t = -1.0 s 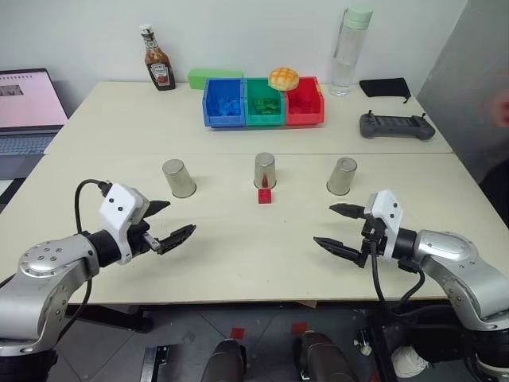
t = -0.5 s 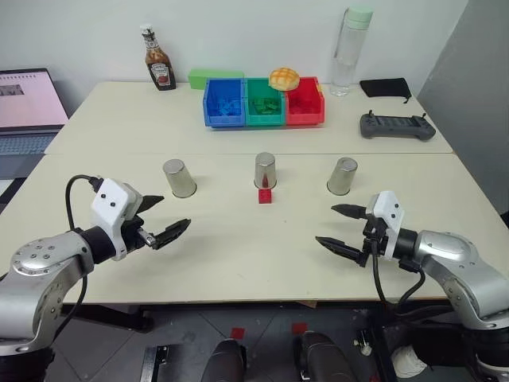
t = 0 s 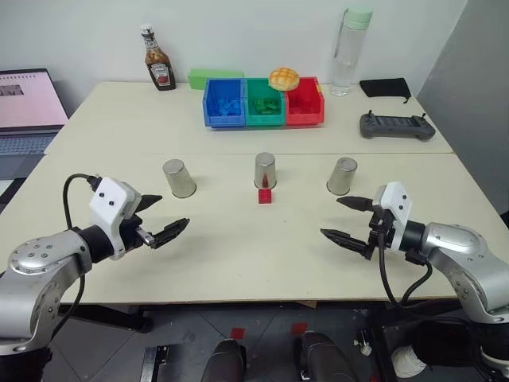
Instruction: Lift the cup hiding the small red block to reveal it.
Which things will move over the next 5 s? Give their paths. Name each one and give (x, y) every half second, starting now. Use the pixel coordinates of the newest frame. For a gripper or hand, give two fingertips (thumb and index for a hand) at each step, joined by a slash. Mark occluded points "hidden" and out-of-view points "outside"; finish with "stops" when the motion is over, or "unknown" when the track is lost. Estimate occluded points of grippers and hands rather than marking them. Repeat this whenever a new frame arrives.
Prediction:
steel cup: (265, 170) (265, 170) (265, 170) (265, 186) (286, 154) (324, 177) (324, 177) (324, 177) (327, 171) (347, 152) (362, 171)
steel cup: (341, 176) (341, 176) (341, 176) (341, 176) (281, 188) (256, 179) stops
small red block: (265, 196) (265, 196) (265, 196) hidden hidden hidden hidden hidden hidden (320, 183) (320, 183)
left gripper: (163, 197)/(190, 220) (164, 194)/(191, 216) (165, 194)/(192, 216) (165, 194)/(192, 217) (165, 194)/(192, 217) (171, 197)/(197, 220) (198, 194)/(220, 223) (201, 195)/(222, 224) (200, 197)/(221, 224) (200, 198)/(222, 226) (204, 197)/(225, 225)
right gripper: (336, 200)/(320, 230) (338, 196)/(322, 226) (338, 194)/(321, 223) (338, 195)/(321, 223) (336, 197)/(320, 226) (333, 195)/(316, 224) (345, 179)/(321, 194) (336, 174)/(310, 183) (335, 166)/(312, 173) (355, 149)/(331, 155) (375, 160)/(350, 166)
hand on the left: outside outside (285, 169)/(248, 160) (278, 192)/(251, 189) (297, 164)/(275, 161) (351, 167)/(324, 162) outside outside outside outside outside
hand on the right: outside outside outside (375, 142)/(350, 169) (289, 177)/(268, 189) (306, 115)/(280, 144) outside outside outside outside outside

